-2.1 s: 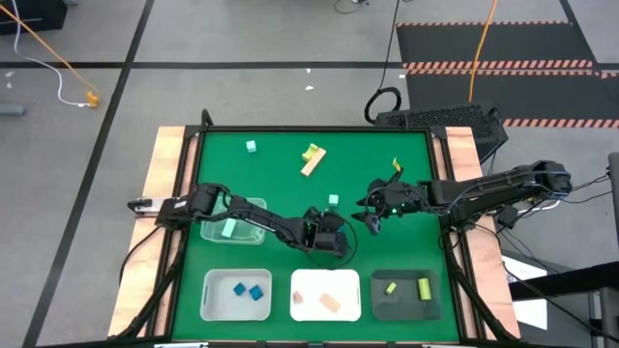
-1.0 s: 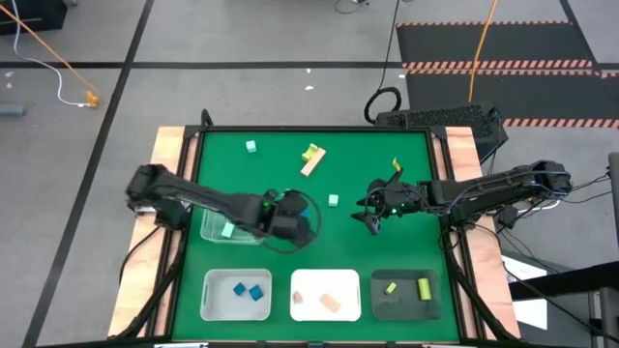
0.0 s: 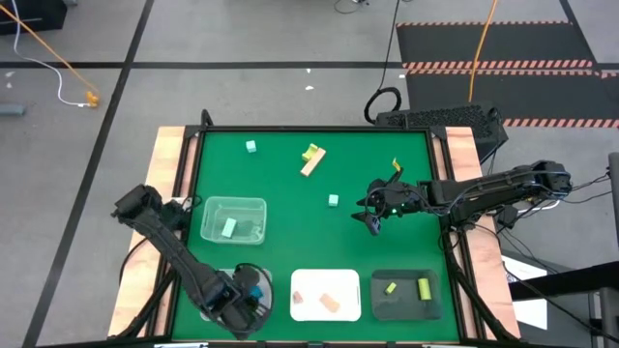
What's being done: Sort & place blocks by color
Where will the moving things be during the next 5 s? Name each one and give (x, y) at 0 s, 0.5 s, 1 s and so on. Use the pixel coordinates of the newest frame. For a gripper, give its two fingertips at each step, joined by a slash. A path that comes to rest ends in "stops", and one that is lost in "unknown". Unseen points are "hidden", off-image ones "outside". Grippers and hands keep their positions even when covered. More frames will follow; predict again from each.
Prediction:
blue rectangular block: (253, 294) (255, 300) (257, 307) stops
robot's left gripper: (245, 300)/(252, 305) (240, 276)/(255, 286) (252, 228)/(265, 242) (275, 193)/(283, 210) (283, 180)/(290, 198) (282, 174)/(289, 190) (296, 176)/(304, 190) (290, 183)/(297, 197) (284, 193)/(291, 208) stops
robot's right gripper: (351, 215)/(356, 204) (351, 215)/(356, 204) (351, 215)/(356, 204) (351, 215)/(356, 204) (345, 210)/(350, 200) (340, 190)/(344, 179) (342, 174)/(347, 164) (343, 175)/(351, 165) (337, 194)/(343, 181) (327, 206)/(332, 193) (329, 203)/(331, 197)

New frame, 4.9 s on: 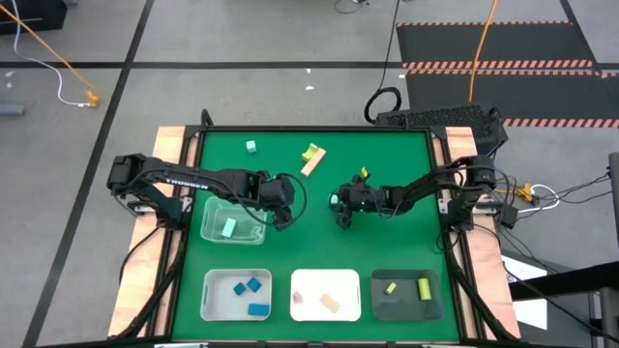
mint cube: (334, 200) (326, 190) (324, 188) (323, 186) (323, 186) (322, 186) (305, 187) (258, 203) (242, 207) stops
robot's left gripper: (282, 195)/(290, 209) (295, 191)/(303, 202) (312, 187)/(321, 194) (317, 179)/(325, 185) (322, 181)/(327, 184) (322, 180)/(326, 183) (309, 181)/(313, 184) (235, 192)/(241, 198) (230, 209)/(236, 214) (231, 211)/(241, 221) (241, 208)/(250, 218)
robot's right gripper: (328, 205)/(332, 196) (322, 195)/(324, 189) (321, 191)/(323, 184) (319, 188)/(321, 181) (319, 189)/(321, 181) (318, 190)/(321, 180) (338, 197)/(342, 184) (362, 201)/(368, 190) stops

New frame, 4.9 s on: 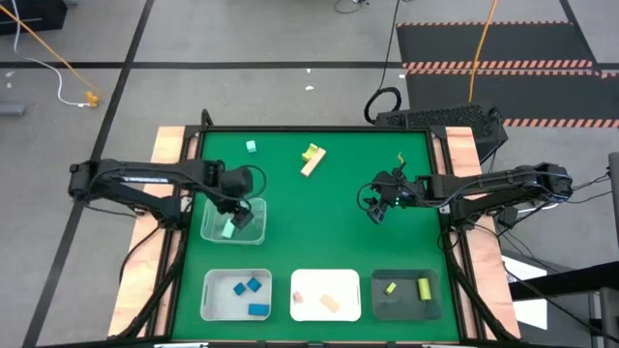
robot's left gripper: (237, 213)/(246, 223) (245, 164)/(258, 171) (249, 147)/(264, 147) (244, 147)/(259, 144) (249, 146)/(263, 141) (248, 142)/(262, 138) (243, 144)/(257, 140) (243, 144)/(257, 139) (242, 148)/(256, 142) (244, 152)/(257, 147) (248, 146)/(254, 144)
robot's right gripper: (363, 199)/(370, 189) (365, 190)/(373, 181) (367, 184)/(375, 175) (376, 166)/(384, 156) (377, 153)/(386, 144) (378, 148)/(388, 140) stops

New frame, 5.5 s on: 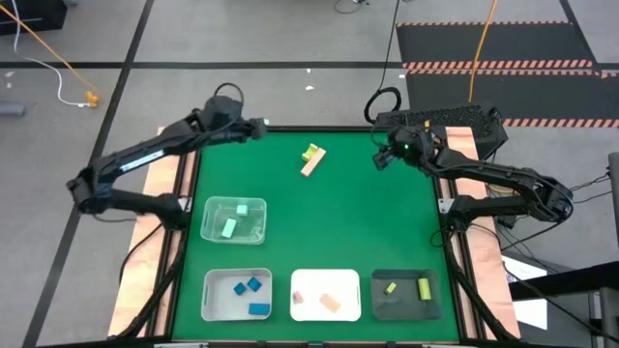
mint cube: (262, 124) (263, 145) (253, 201) hidden (247, 231) stops
robot's left gripper: (261, 127)/(267, 127) (270, 139)/(272, 145) (243, 210)/(247, 215) (223, 218)/(231, 224) (221, 216)/(235, 227) (260, 199)/(270, 210) (288, 174)/(298, 186) (298, 163)/(311, 176) (298, 162)/(312, 172) (301, 162)/(315, 170) (303, 166)/(316, 174)
robot's right gripper: (379, 142)/(389, 135) (361, 137)/(369, 132) (345, 161)/(350, 155) (343, 170)/(349, 163) (343, 170)/(349, 163) (347, 161)/(355, 155) (355, 170)/(363, 164) stops

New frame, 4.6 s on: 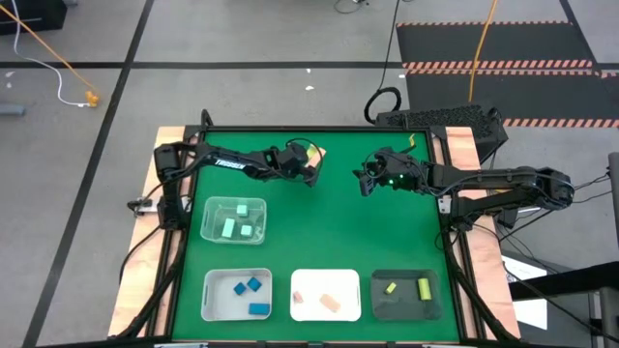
long peach block: (313, 161) (314, 162) (317, 165) (328, 175) (331, 176) (334, 168) (335, 166) (336, 174) (338, 183) (335, 182) (341, 192)
robot's left gripper: (301, 163)/(315, 171) (303, 166)/(315, 175) (307, 175)/(312, 178) (319, 181)/(322, 185) (320, 185)/(325, 189) (323, 177)/(328, 179) (328, 177)/(332, 181) (328, 183)/(332, 188) (329, 190)/(333, 196) (326, 190)/(331, 196) (327, 195)/(336, 206)
robot's right gripper: (353, 170)/(361, 164) (353, 170)/(361, 164) (353, 170)/(361, 164) (353, 170)/(361, 164) (349, 173)/(356, 169) (343, 166)/(347, 164) (344, 156)/(345, 156) (342, 162)/(343, 163) (340, 177)/(341, 177) (334, 184)/(335, 184) (342, 192)/(342, 192)

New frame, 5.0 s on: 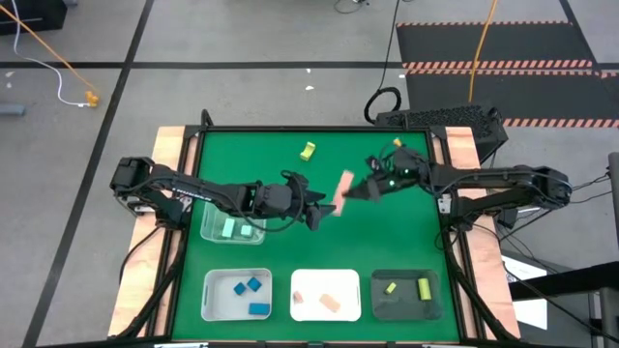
long peach block: (341, 192) (333, 233) (325, 273) (321, 292) (323, 298) (317, 298) (311, 297) stops
robot's left gripper: (327, 195)/(336, 206) (312, 200)/(325, 204) (309, 221)/(322, 226) (306, 236)/(318, 244) (303, 228)/(317, 234) (311, 191)/(324, 199) (308, 161)/(323, 169) (298, 148)/(314, 155) (299, 150)/(313, 156) (298, 150)/(311, 157) (302, 153)/(312, 157)
robot's right gripper: (342, 192)/(342, 192) (349, 243)/(349, 241) (330, 273)/(330, 271) (320, 291)/(319, 287) (327, 299)/(324, 288) (347, 258)/(343, 245) (368, 185)/(373, 173) (381, 143)/(391, 135) (384, 135)/(393, 128) stops

